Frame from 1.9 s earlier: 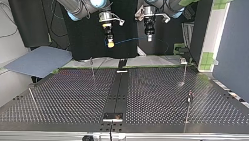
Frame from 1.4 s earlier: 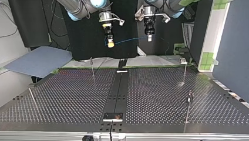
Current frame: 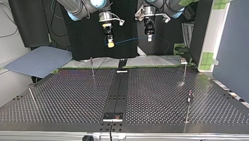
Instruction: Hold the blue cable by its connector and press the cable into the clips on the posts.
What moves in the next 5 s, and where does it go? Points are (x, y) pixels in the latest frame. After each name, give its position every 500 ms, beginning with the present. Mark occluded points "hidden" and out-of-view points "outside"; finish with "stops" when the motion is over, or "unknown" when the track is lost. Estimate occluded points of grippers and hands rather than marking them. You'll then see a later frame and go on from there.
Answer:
blue cable: (146, 37) (146, 37) (146, 37) (146, 37) (146, 37) (147, 37) (147, 34) (146, 32) (146, 31) (148, 35) (149, 39)
robot's left gripper: (150, 41) (150, 41) (150, 41) (150, 41) (150, 41) (150, 40) (151, 37) (151, 37) (151, 37) (151, 37) (156, 43)
robot's right gripper: (111, 45) (111, 45) (111, 45) (111, 45) (111, 45) (111, 45) (111, 45) (115, 43) (118, 40) (115, 42) (115, 49)

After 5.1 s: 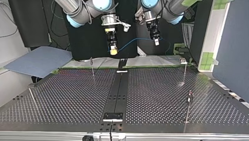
blue cable: (149, 40) (149, 48) (151, 55) (160, 60) (169, 64) (172, 70) (174, 77) (178, 80) (181, 85) (184, 90) (188, 90)
robot's left gripper: (157, 44) (162, 52) (170, 60) (185, 64) (200, 68) (197, 72) (200, 83) (204, 87) (205, 92) (209, 98) (216, 99)
robot's right gripper: (114, 51) (111, 58) (110, 62) (116, 67) (120, 70) (122, 73) (126, 77) (129, 77) (131, 83) (132, 84) (135, 84)

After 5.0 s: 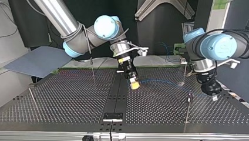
blue cable: (188, 90) (186, 89) (185, 89) (186, 92) (185, 98) (184, 97) (183, 98) stops
robot's left gripper: (216, 99) (209, 101) (209, 102) (211, 105) (213, 108) (210, 110) (210, 113) (208, 114) (206, 115) (207, 110) (205, 101)
robot's right gripper: (135, 84) (135, 86) (133, 88) (130, 93) (127, 95) (125, 96) (122, 103) (119, 105) stops

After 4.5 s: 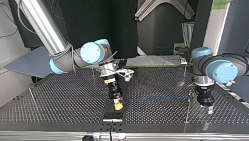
robot's left gripper: (207, 110) (205, 101) (202, 92) (201, 89) (202, 85) (197, 84) (186, 82) (191, 84) (194, 88) (192, 87) (187, 85)
robot's right gripper: (120, 104) (120, 104) (119, 105) (119, 105) (120, 104) (118, 105) (117, 105) (117, 105) stops

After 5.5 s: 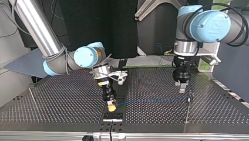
blue cable: (179, 99) (179, 99) (179, 99) (179, 99) (179, 99) (179, 99) (179, 98) (178, 97) (178, 94) (177, 92) (175, 91)
robot's left gripper: (180, 88) (175, 95) (170, 98) (173, 102) (173, 104) (173, 104) (172, 103) (171, 102) (165, 97) (156, 87) (152, 80)
robot's right gripper: (113, 106) (114, 106) (114, 106) (114, 106) (113, 106) (113, 106) (113, 105) (113, 105) (113, 98) (113, 87) (110, 78)

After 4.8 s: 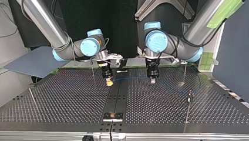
blue cable: (176, 91) (175, 90) (173, 88) (171, 86) (169, 84) (168, 86) (166, 86) (165, 85) (164, 84) (163, 84) (162, 83)
robot's left gripper: (153, 82) (148, 76) (141, 69) (137, 66) (132, 63) (128, 61) (121, 60) (110, 56) (110, 52) (107, 50) (104, 50)
robot's right gripper: (111, 81) (107, 74) (105, 67) (101, 61) (95, 55) (90, 47) (85, 48) (81, 54) (79, 52) (77, 50) (76, 49)

